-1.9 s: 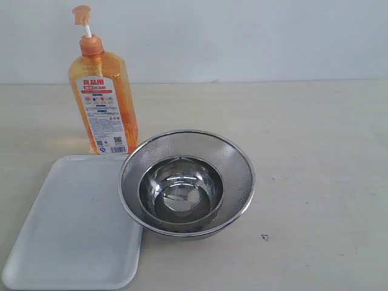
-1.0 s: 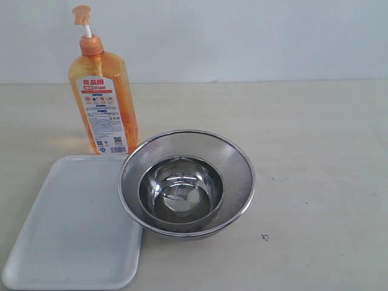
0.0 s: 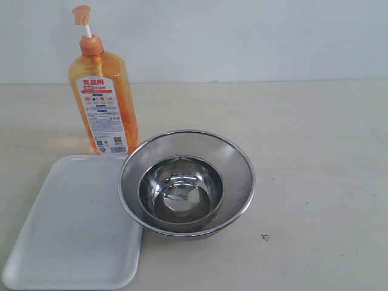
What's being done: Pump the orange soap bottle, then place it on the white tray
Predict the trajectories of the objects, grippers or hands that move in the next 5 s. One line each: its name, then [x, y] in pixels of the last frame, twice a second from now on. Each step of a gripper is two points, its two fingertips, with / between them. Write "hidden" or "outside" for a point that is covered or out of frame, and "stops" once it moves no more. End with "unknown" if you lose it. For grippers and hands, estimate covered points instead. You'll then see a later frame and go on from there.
robot's right gripper: outside outside outside outside outside [278, 34]/[279, 33] [199, 61]/[205, 57] [134, 64]/[154, 44] [128, 74]/[151, 58] [110, 77]/[139, 59] [105, 78]/[136, 59]

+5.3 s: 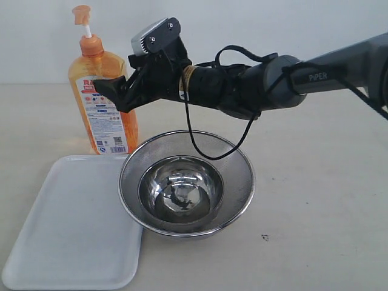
orange soap pump bottle: [102, 96] [102, 96] [99, 97] [84, 102] [84, 102] [90, 99] [95, 98] [89, 101] [85, 103] [79, 105] [79, 105]
white rectangular tray: [78, 222] [78, 222] [78, 222] [74, 232] [74, 232] [74, 232] [74, 232] [73, 233] stops
robot's right gripper: [97, 82]/[129, 59] [99, 80]/[132, 60] [86, 88]/[119, 66] [80, 93]/[106, 75] [80, 93]/[106, 75] [86, 89]/[112, 71] [85, 82]/[113, 64] [83, 89]/[109, 71] [80, 96]/[105, 77] [75, 106]/[105, 84] [73, 100]/[111, 74]

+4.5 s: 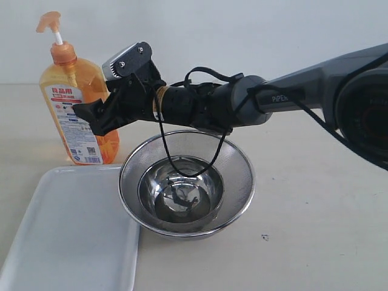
orange soap pump bottle: [79, 105] [79, 105] [79, 105] [76, 105] [72, 89] [77, 58] [150, 46] [276, 65] [333, 114] [300, 137] [301, 146]
robot's right gripper: [75, 106]/[105, 84] [73, 100]/[111, 74] [49, 98]/[91, 73] [54, 94]/[87, 76] [52, 93]/[81, 73] [26, 13]/outside outside [277, 28]/[334, 14] [326, 79]/[381, 76] [277, 110]/[323, 101] [277, 123]/[322, 116]

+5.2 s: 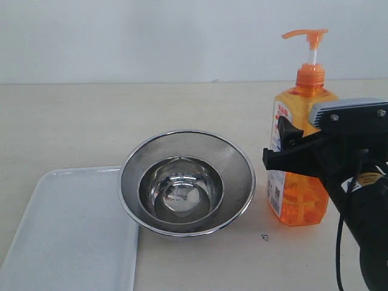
orange soap pump bottle: [303, 148] [304, 147] [303, 148] [302, 149] [294, 149] [293, 149] [296, 145] [287, 143] [278, 144] stops
robot's right gripper: [283, 121]/[328, 116] [282, 121]/[328, 117] [267, 146]/[326, 142] [269, 162]/[326, 160] [256, 162]/[312, 157] [258, 148]/[314, 143] [268, 140]/[310, 136] [263, 145]/[302, 125] [252, 150]/[287, 125] stops

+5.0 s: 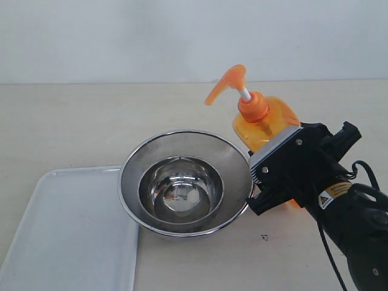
orange soap pump bottle: [276, 145] [276, 145] [275, 146] [274, 147] [274, 146] [275, 144] [276, 142] [284, 141] [282, 142] [268, 142] [267, 142]
robot's left gripper: outside outside [15, 90]/[18, 89] [82, 20]/[85, 19] [197, 60]/[199, 60] [212, 79]/[214, 79] [221, 90]/[223, 91] [228, 101]/[230, 101] [226, 98]/[228, 99] [194, 48]/[196, 48] [202, 77]/[204, 77]
robot's right gripper: [253, 151]/[287, 124] [253, 151]/[286, 124] [253, 152]/[286, 124] [253, 155]/[285, 126] [253, 155]/[285, 126] [254, 151]/[285, 122] [255, 153]/[285, 123] [259, 153]/[289, 124] [259, 153]/[290, 124] [243, 153]/[274, 123] [245, 151]/[275, 122]

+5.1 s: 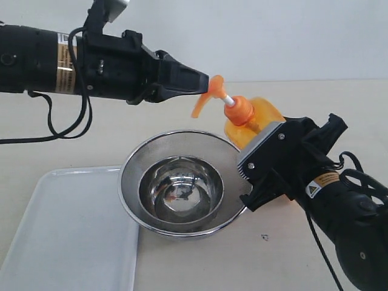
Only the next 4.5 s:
orange soap pump bottle: [268, 142] [279, 141] [284, 143] [288, 143] [287, 143] [273, 142] [293, 140] [316, 139] [323, 128] [339, 84]
robot's left gripper: [209, 84]/[211, 84] [218, 97]/[219, 96] [219, 103]/[221, 103] [221, 105]/[223, 104] [223, 102]/[225, 102] [206, 84]/[208, 84] [127, 68]/[129, 68] [20, 134]/[22, 134] outside outside
robot's right gripper: [245, 151]/[276, 122] [253, 151]/[283, 122] [256, 152]/[287, 124] [257, 154]/[288, 125] [258, 153]/[290, 125] [250, 149]/[284, 122] [265, 137]/[305, 117] [287, 128]/[333, 121] [292, 121]/[338, 117] [306, 57]/[365, 49]

